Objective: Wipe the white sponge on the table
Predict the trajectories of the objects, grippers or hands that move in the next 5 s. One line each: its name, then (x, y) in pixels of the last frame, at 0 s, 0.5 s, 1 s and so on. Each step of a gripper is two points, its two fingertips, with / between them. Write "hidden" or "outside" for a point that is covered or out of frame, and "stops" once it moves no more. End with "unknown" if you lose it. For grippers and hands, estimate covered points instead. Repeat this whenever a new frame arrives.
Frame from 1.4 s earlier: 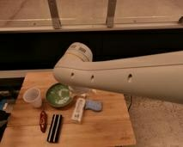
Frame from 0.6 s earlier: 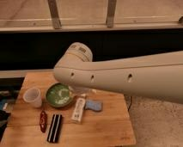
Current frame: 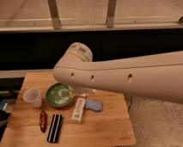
robot's right gripper: (74, 96)/(95, 92) (74, 96)/(95, 92) (80, 94)/(101, 93) (86, 96)/(105, 96) (87, 95)/(105, 96) (94, 95)/(111, 96) (95, 97)/(112, 99) (96, 98)/(112, 101) (97, 98)/(113, 101) (97, 99)/(112, 102) (94, 101)/(108, 104)

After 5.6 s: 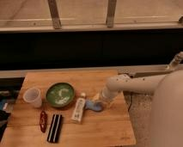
light blue sponge: (94, 106) (94, 106) (90, 104) (91, 104) (103, 104) (108, 99) (97, 98) (91, 106) (103, 107) (106, 103) (98, 103)
robot's right gripper: (92, 102)/(106, 105) (93, 103)/(103, 106) (97, 105)/(98, 105) (98, 104)/(99, 104) (109, 104)/(111, 104) (115, 99)/(116, 100) (103, 97)/(104, 98) (98, 103)/(99, 103) (111, 108)/(112, 108) (115, 102)/(116, 102) (103, 101)/(104, 101)

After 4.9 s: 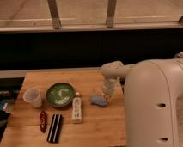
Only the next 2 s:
light blue sponge: (99, 101) (92, 109) (101, 110) (98, 108) (96, 106)
robot's right gripper: (105, 100)/(106, 100) (99, 106)/(100, 106) (102, 107)/(113, 108) (94, 102)/(109, 104) (96, 99)/(111, 101)

